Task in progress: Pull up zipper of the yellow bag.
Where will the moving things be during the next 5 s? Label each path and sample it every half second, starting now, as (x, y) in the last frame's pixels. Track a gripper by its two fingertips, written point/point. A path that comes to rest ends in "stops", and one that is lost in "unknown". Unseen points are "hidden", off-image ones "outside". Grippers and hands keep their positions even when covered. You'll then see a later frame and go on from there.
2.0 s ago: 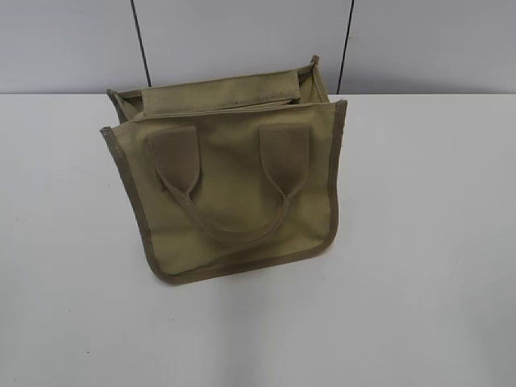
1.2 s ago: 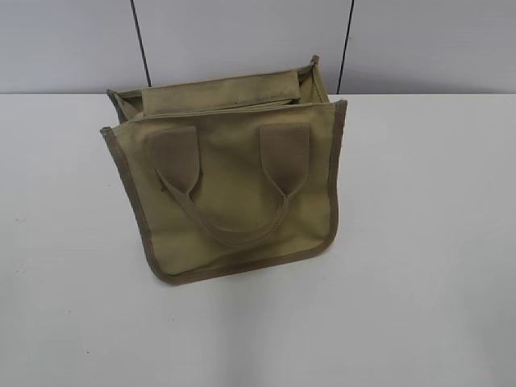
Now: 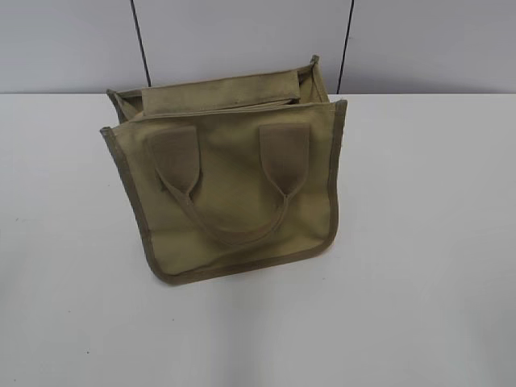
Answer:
robot's left gripper: outside outside outside/(23, 152) (106, 196)/(125, 207) (145, 183)/(158, 194) (151, 182)/(165, 192) (159, 180)/(168, 188) (160, 174)/(160, 175) (129, 138)/(130, 138) (108, 124)/(108, 124) (98, 112)/(99, 112)

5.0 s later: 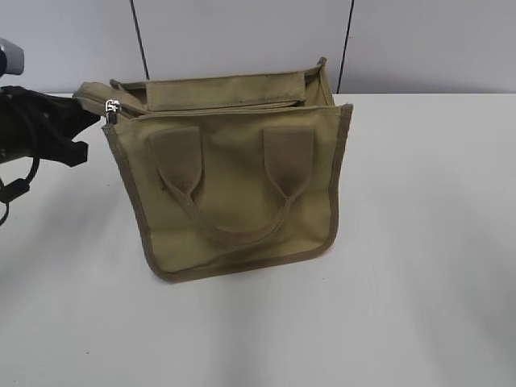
robot's left gripper: (98, 109)/(98, 110) (95, 97)/(96, 97) (82, 90)/(82, 90) (83, 86)/(83, 87) (91, 86)/(91, 86) (95, 81)/(95, 81) (92, 79)/(93, 79) (89, 79)/(90, 80) (90, 82)/(91, 82) (78, 108)/(78, 108) (64, 112)/(64, 112)
robot's right gripper: outside (301, 59)/(348, 55) (110, 84)/(154, 87) (75, 103)/(117, 108) (82, 119)/(116, 125) (87, 124)/(113, 131) (112, 134)/(113, 134) (124, 84)/(124, 84) (149, 78)/(149, 78) (183, 103)/(183, 103) (235, 116)/(235, 116)

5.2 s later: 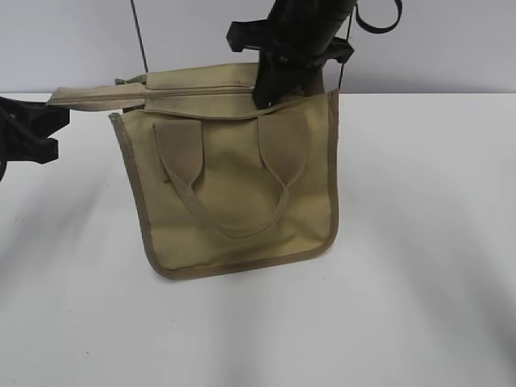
robot's left gripper: (64, 113)/(64, 113) (64, 113)/(65, 113) (64, 116)/(65, 116) (30, 139)/(63, 144) (12, 194)/(49, 197) (6, 221)/(41, 226) outside outside outside outside outside
robot's right gripper: (264, 105)/(264, 105) (294, 96)/(294, 96) (297, 95)/(299, 94) (320, 44)/(360, 39) outside outside outside outside outside outside outside

